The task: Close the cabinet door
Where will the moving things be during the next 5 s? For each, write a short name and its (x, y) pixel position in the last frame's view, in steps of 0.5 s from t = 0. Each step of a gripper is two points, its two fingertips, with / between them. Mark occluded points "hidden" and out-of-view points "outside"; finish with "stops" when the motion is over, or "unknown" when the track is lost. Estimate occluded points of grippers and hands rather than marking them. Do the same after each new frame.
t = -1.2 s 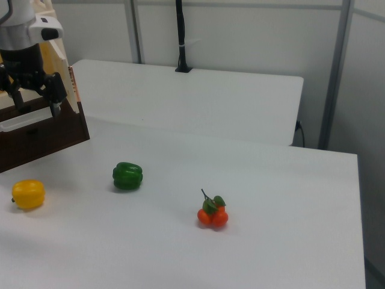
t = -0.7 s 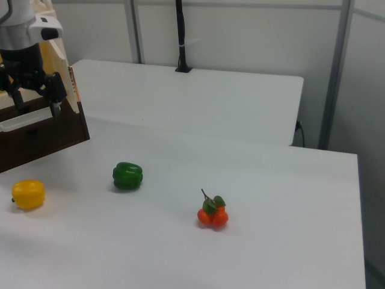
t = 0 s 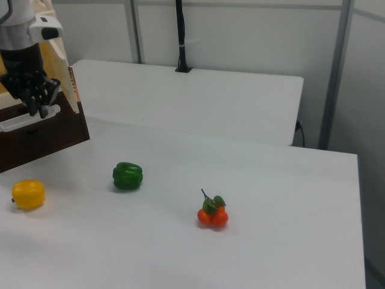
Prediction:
cream cabinet door: (63, 70) (63, 70) (63, 70) (63, 70) (57, 71) (51, 71) (44, 72) (37, 69) (29, 65) (25, 63) (25, 63)
gripper: (46, 117)/(35, 115) (54, 99)/(53, 99) (87, 74)/(87, 74) (110, 75)/(110, 75) (97, 85)/(97, 85) (83, 89)/(83, 89) (63, 93)/(63, 93) (42, 92)/(41, 92) (19, 89)/(19, 89) (0, 84)/(0, 84) outside

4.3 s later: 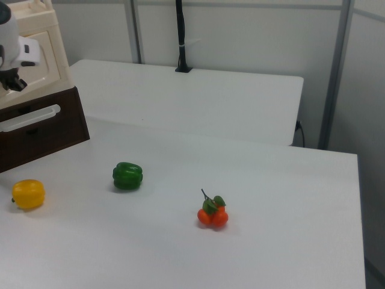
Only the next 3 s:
gripper: (8, 87)/(8, 87) outside outside outside (9, 121)/outside (22, 123)/outside (46, 116)/(18, 108)

